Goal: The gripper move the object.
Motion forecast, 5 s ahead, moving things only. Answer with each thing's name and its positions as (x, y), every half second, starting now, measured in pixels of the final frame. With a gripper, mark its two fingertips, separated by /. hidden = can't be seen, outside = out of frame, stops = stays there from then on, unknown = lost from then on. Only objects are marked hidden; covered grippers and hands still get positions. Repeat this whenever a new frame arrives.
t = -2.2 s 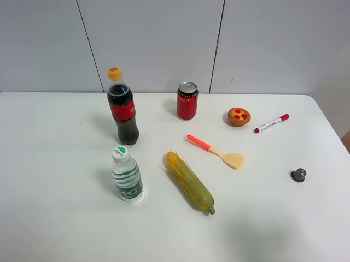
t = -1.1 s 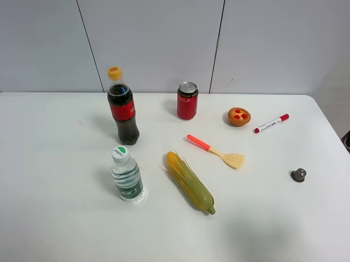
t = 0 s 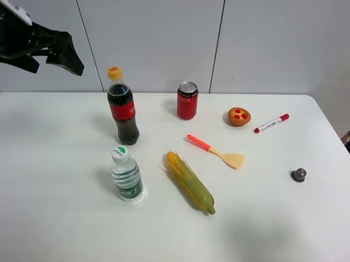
cola bottle with yellow cap: (122, 108) (122, 108) (122, 108) (122, 108) (122, 108) (122, 108) (129, 100) (142, 87) (182, 85) (205, 72) (212, 69)
black robot gripper: (36, 73)/(81, 75) (67, 72)/(108, 76) (92, 73)/(130, 78) (95, 80)/(132, 85) (98, 81)/(131, 86) (105, 81)/(124, 84) (115, 71)/(129, 73) (127, 55)/(142, 58) (172, 49)/(188, 53) (202, 35)/(216, 37) (210, 35)/(221, 35)

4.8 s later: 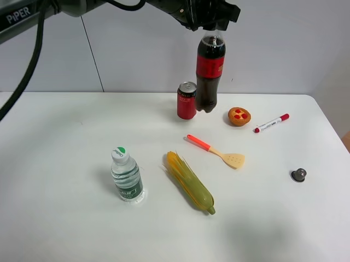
cola bottle with yellow cap: (209, 68) (214, 70) (213, 75) (213, 82) (213, 85) (214, 87) (215, 88) stops
black robot gripper: (209, 31)/(220, 33) (211, 39)/(222, 38) (211, 47)/(221, 46) (211, 56)/(221, 54) (211, 60)/(221, 58) (211, 62)/(222, 58) (212, 58)/(227, 53) (214, 55)/(232, 48) outside outside outside

